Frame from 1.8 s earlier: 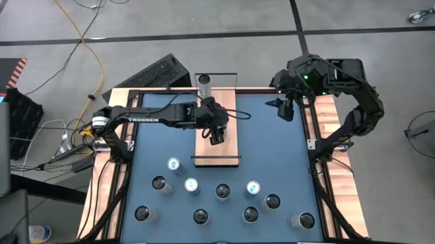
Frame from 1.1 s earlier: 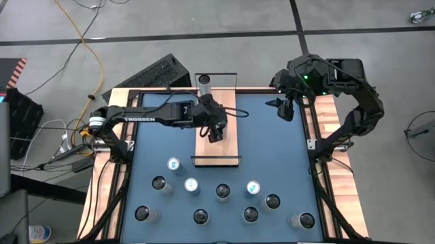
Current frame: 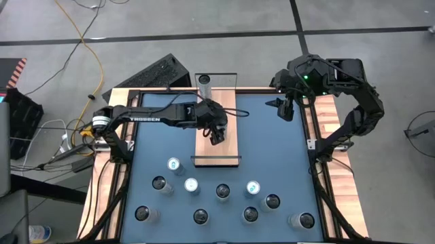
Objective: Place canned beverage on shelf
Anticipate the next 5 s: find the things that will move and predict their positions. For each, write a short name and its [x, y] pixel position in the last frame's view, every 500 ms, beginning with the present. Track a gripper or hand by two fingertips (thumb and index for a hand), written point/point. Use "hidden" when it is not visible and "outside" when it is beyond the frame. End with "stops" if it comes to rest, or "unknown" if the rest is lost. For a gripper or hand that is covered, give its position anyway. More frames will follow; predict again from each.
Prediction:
silver can with dark lid: hidden hidden [223, 109] [217, 89] [218, 98] [219, 102] stops
hand on the left: outside outside outside [178, 241]/[174, 231] [187, 241]/[184, 234] [190, 243]/[187, 237] [192, 243]/[187, 239] outside outside outside outside
robot's left gripper: [221, 117]/[226, 129] [223, 119]/[225, 131] [225, 98]/[224, 109] [218, 79]/[217, 90] [221, 90]/[219, 100] [222, 92]/[220, 103] [224, 90]/[222, 103] [213, 65]/[213, 79] [174, 58]/[177, 68] [173, 64]/[173, 64] [172, 62]/[172, 63]
robot's right gripper: [265, 103]/[269, 87] [265, 102]/[269, 87] [261, 98]/[265, 83] [247, 98]/[253, 84] [247, 99]/[252, 85] [247, 98]/[251, 84] [248, 100]/[251, 86] [231, 96]/[234, 82] [222, 102]/[222, 101] [216, 111]/[216, 111] [214, 109]/[214, 109]

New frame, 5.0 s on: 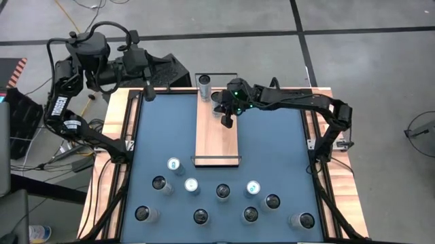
silver can with dark lid: [217, 104] [217, 102] [218, 100] [218, 101] [218, 102] [218, 101] [218, 99] [219, 97] [220, 93] stops
robot's right gripper: [214, 109]/[214, 109] [218, 98]/[218, 98] [218, 95]/[218, 95] [217, 106]/[217, 106] [215, 113]/[215, 113] [216, 108]/[216, 108] [216, 105]/[216, 105] [218, 100]/[218, 100] stops

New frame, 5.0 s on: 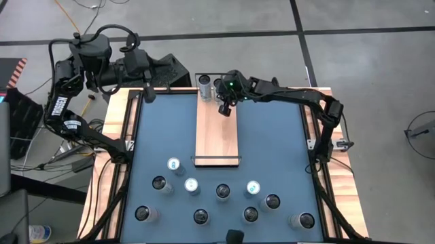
robot's left gripper: [171, 65]/[171, 66] [171, 64]/[171, 65] [170, 63]/[170, 64] [170, 63]/[170, 64] [171, 70]/[171, 73] [166, 120]/[166, 130] [170, 135]/[169, 146] [171, 141]/[169, 153] [181, 159]/[177, 171] [194, 178]/[190, 190] [193, 183]/[190, 197]
robot's right gripper: [217, 97]/[217, 97] [217, 95]/[217, 95] [218, 91]/[218, 91] [215, 92]/[215, 92] [222, 91]/[222, 91] [241, 81]/[242, 77] [252, 102]/[254, 92] [258, 145]/[260, 136] [261, 187]/[260, 175] [257, 225]/[250, 206] [252, 225]/[245, 208]

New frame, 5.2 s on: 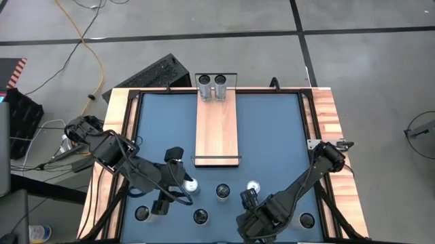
silver can with dark lid: hidden hidden hidden [237, 172] [229, 125] [223, 117] [220, 119] hidden [219, 121] stops
robot's left gripper: [193, 183]/[190, 196] [194, 179]/[192, 193] [195, 176]/[193, 190] [196, 174]/[194, 188] [199, 161]/[198, 174] [180, 123]/[180, 136] [178, 109]/[177, 122] [181, 98]/[181, 112] [211, 99]/[210, 114] [226, 106]/[224, 119] [225, 106]/[224, 118]
robot's right gripper: [254, 227]/[247, 209] [251, 221]/[247, 209] [252, 218]/[249, 205] [243, 175]/[242, 162] [232, 123]/[234, 111] [224, 115]/[226, 105] [220, 119]/[222, 109] [219, 121]/[219, 107] [241, 99]/[243, 82] [266, 90]/[270, 72] [267, 96]/[270, 78]

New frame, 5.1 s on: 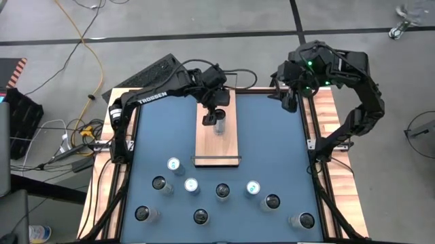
silver can with dark lid: [219, 121] [219, 121] [219, 121] [225, 116] [229, 104] stops
robot's left gripper: [224, 107]/[223, 119] [224, 109]/[223, 122] [222, 110]/[221, 122] [228, 107]/[227, 118] [229, 91]/[228, 102] [232, 87]/[231, 98] [230, 92]/[229, 102] [229, 92]/[228, 103] [231, 91]/[229, 104] [233, 80]/[232, 95] [193, 52]/[199, 72]
robot's right gripper: [268, 96]/[271, 77] [268, 95]/[271, 77] [268, 95]/[271, 77] [269, 92]/[273, 74] [275, 78]/[281, 62] [276, 75]/[282, 59] [275, 76]/[280, 60] [275, 78]/[280, 62] [275, 79]/[280, 63] [273, 80]/[277, 65] [237, 93]/[237, 90]

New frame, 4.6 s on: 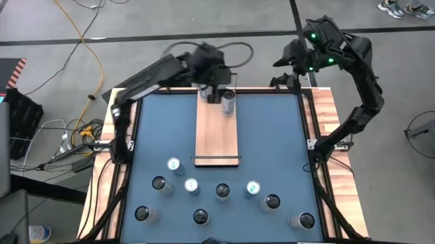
robot's left gripper: [229, 73]/[229, 88] [186, 52]/[192, 71] [178, 57]/[184, 73] [179, 59]/[183, 75] stops
robot's right gripper: [270, 81]/[272, 67] [231, 98]/[231, 98] [223, 107]/[223, 107] [226, 101]/[226, 101] [226, 96]/[226, 96] [222, 85]/[222, 85] [229, 72]/[229, 72] [228, 77]/[228, 77] [225, 77]/[225, 77] [230, 75]/[230, 75] [229, 75]/[229, 75]

